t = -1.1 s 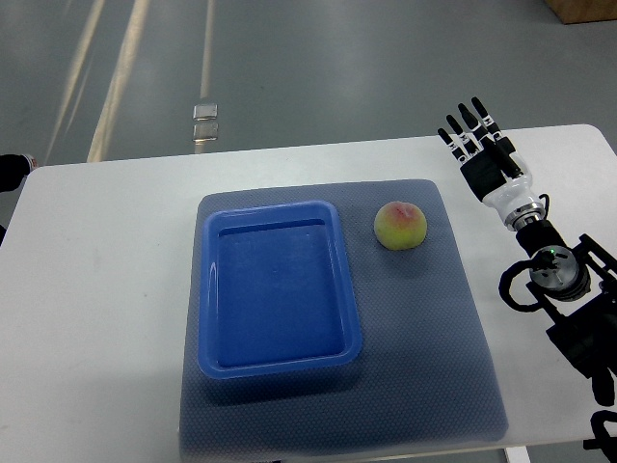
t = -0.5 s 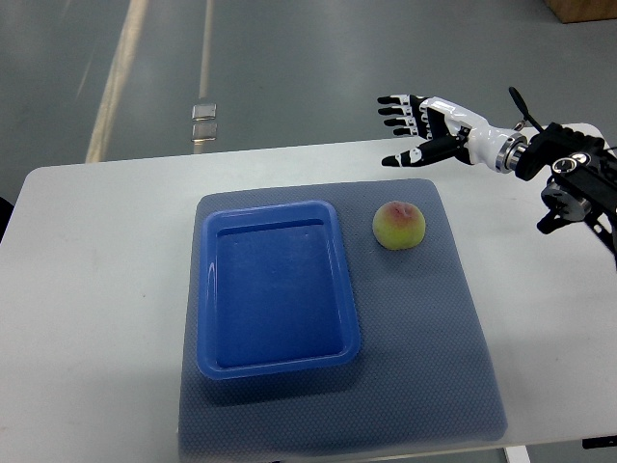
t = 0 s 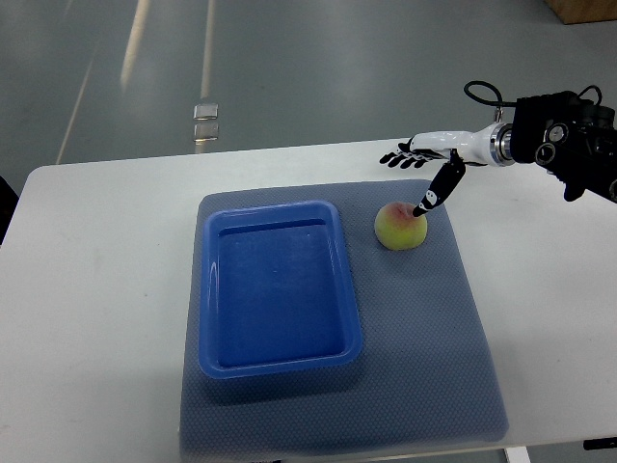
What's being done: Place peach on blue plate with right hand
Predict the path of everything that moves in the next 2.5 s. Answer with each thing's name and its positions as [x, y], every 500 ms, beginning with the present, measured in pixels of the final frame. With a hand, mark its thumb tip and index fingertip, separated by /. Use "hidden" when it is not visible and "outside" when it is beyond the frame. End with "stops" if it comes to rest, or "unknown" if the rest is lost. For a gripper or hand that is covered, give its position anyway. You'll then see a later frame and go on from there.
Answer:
yellow-red peach: [400, 226] [399, 219] [360, 214] [294, 238] [272, 279] [272, 279]
black and white robot hand: [415, 213]/[381, 160] [408, 237]/[376, 191] [367, 236]/[338, 197] [307, 256]/[270, 211] [295, 283]/[249, 230] [363, 146]/[365, 96]

